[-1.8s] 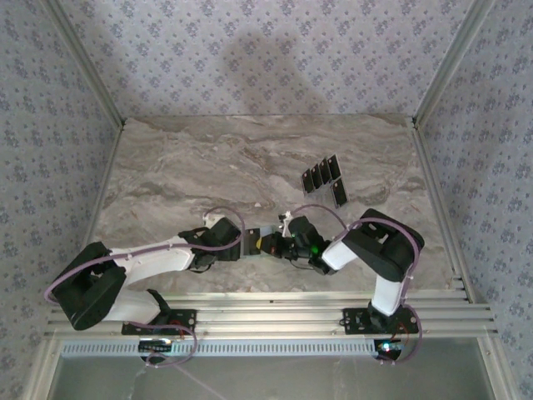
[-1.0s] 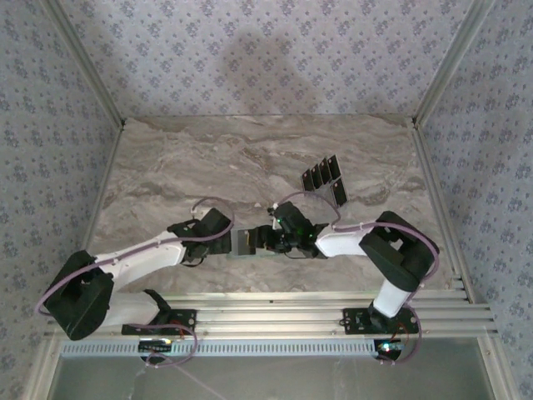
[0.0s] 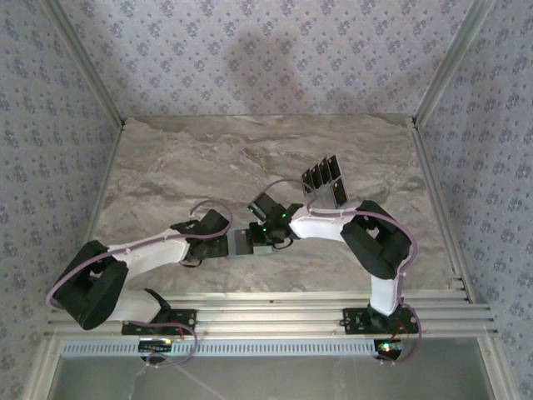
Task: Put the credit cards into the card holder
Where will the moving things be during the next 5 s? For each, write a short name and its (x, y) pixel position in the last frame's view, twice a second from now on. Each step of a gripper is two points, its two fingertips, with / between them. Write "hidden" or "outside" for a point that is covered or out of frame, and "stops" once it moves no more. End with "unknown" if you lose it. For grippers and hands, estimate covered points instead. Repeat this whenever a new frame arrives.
black credit card: (243, 242) (242, 242) (240, 242) (239, 242) (239, 242) (236, 242) stops
robot's left gripper: (189, 249)/(219, 246) (190, 249)/(220, 246) (190, 249)/(220, 246) (188, 247)/(217, 245) (190, 247)/(219, 244) (190, 246)/(219, 243) (193, 239)/(222, 234) (204, 235)/(231, 229) (213, 238)/(239, 232) stops
robot's right gripper: (254, 240)/(255, 240) (247, 240)/(248, 240) (257, 242)/(261, 242) (259, 241)/(261, 241) (250, 240)/(251, 240) (246, 242)/(246, 242) (250, 227)/(263, 226) (270, 232)/(281, 231) (280, 235)/(280, 235) stops

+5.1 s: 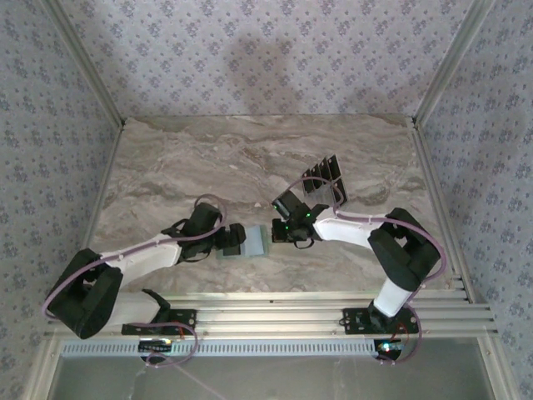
robot's left gripper: (216, 241)/(241, 234) (226, 231)/(249, 223) (246, 236)/(269, 230) (243, 237)/(267, 231) (241, 237)/(267, 231) (212, 229)/(241, 223) (203, 247)/(231, 241) (205, 246)/(234, 242) (211, 251)/(240, 250) stops
robot's right gripper: (277, 235)/(278, 235) (275, 236)/(276, 236) (276, 236)/(280, 236) (276, 230)/(289, 232) (286, 225)/(299, 227) (271, 231)/(282, 232) (256, 231)/(258, 231) (258, 241)/(258, 241) (257, 240)/(257, 240) (257, 240)/(257, 240) (257, 238)/(261, 238)

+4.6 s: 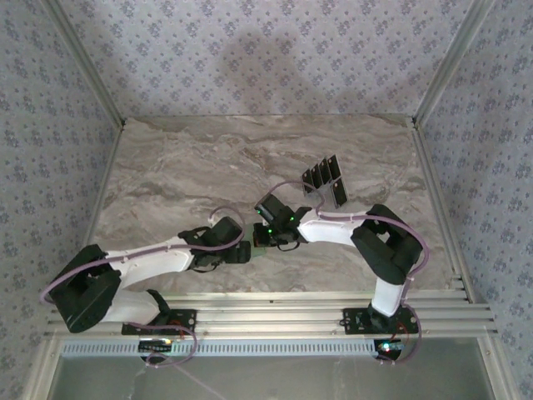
robot's right gripper: (257, 240)/(257, 240) (259, 234)/(263, 234) (266, 227)/(276, 226) (271, 229)/(277, 228) (271, 229)/(275, 229) (274, 233)/(277, 233) (272, 231)/(276, 231) (272, 231)/(275, 231) (269, 231)/(269, 231) (260, 232)/(260, 232) (253, 234)/(253, 234)

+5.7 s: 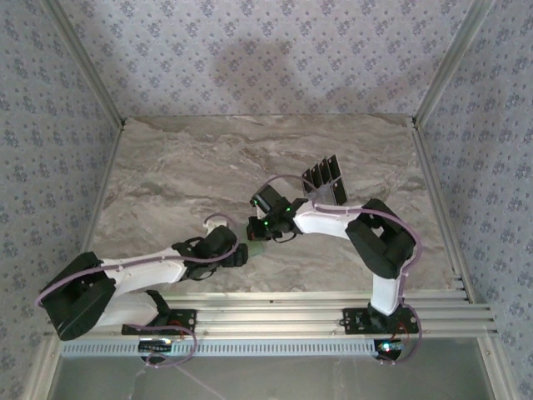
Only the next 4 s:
robot's left gripper: (214, 252)/(241, 251) (206, 252)/(233, 248) (193, 253)/(220, 245) (197, 240)/(225, 232) (193, 243)/(221, 234) (187, 223)/(215, 212) (167, 186)/(199, 179) (143, 191)/(176, 188) (143, 201)/(173, 197)
robot's right gripper: (250, 236)/(250, 236) (249, 236)/(249, 236) (248, 236)/(248, 236) (246, 238)/(246, 238) (244, 239)/(244, 239) (229, 233)/(242, 230) (293, 168)/(322, 171) (387, 181)/(415, 199) (384, 199)/(412, 212)

